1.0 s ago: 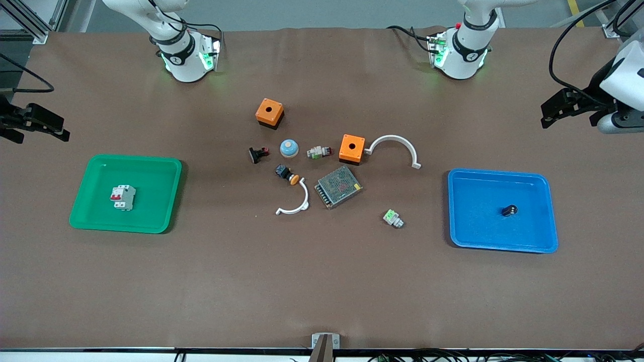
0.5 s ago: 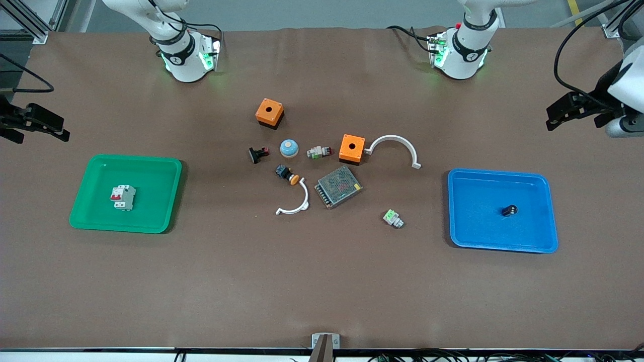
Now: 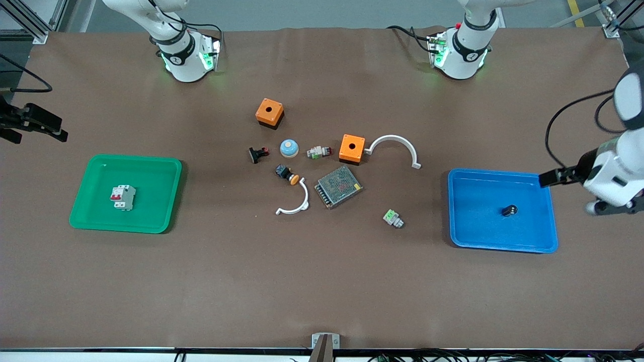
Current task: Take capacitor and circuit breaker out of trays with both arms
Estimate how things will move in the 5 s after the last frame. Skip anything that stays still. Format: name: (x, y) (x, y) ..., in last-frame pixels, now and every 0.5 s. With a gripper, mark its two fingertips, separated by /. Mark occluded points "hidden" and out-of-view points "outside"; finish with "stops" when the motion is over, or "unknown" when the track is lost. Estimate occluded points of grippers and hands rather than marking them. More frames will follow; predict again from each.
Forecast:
small black capacitor: (509, 210) (509, 210) (509, 210) (509, 210) (509, 210) (509, 210) (500, 204) (445, 186) (409, 175) (397, 174) (389, 174)
white circuit breaker with red switch: (123, 197) (123, 197) (123, 197) (123, 197) (123, 197) (123, 197) (123, 197) (123, 197) (132, 198) (153, 201) (194, 201)
robot's left gripper: (543, 183)/(580, 178) (513, 208)/(542, 202) (507, 211)/(533, 205) (502, 211)/(522, 207) (504, 211)/(516, 208) (505, 211)/(515, 209) (496, 207)/(506, 205) (440, 189)/(450, 186) (403, 173)/(412, 170) (390, 173)/(398, 169) (390, 176)/(399, 172)
robot's right gripper: (22, 140)/(65, 138) (19, 139)/(60, 139) (55, 168)/(89, 166) (91, 186)/(119, 182) (101, 198)/(127, 193) (108, 196)/(132, 191) (108, 198)/(128, 194) (112, 197)/(128, 194) (117, 198)/(128, 196) (121, 204)/(132, 201) (188, 198)/(200, 196)

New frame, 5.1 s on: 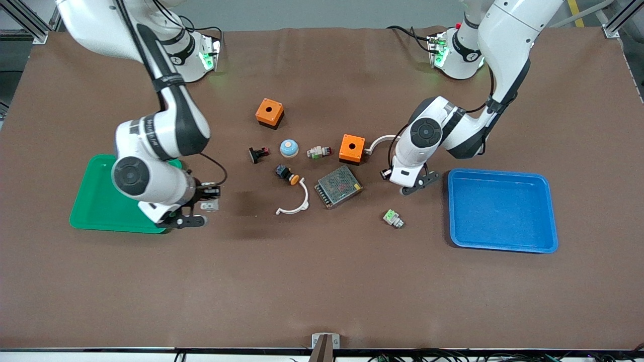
white circuit breaker with red switch: (209, 199) (244, 200) (261, 200) stops
robot's left gripper: (390, 177)/(399, 172) (387, 187)/(409, 175) (426, 215)/(452, 200) (490, 217)/(524, 205) (541, 210)/(576, 197) (540, 192)/(578, 181) (556, 157)/(600, 150) (565, 132)/(605, 128) (561, 124)/(601, 121) (553, 116)/(595, 116) (547, 110)/(590, 111)
robot's right gripper: (202, 196)/(214, 196) (245, 197)/(256, 197) (256, 197)/(267, 199) (259, 196)/(270, 198) (254, 193)/(273, 195) (211, 150)/(242, 155) (132, 119)/(165, 121) (68, 125)/(104, 125) (36, 139)/(76, 138) (27, 148)/(69, 148) (25, 148)/(67, 147)

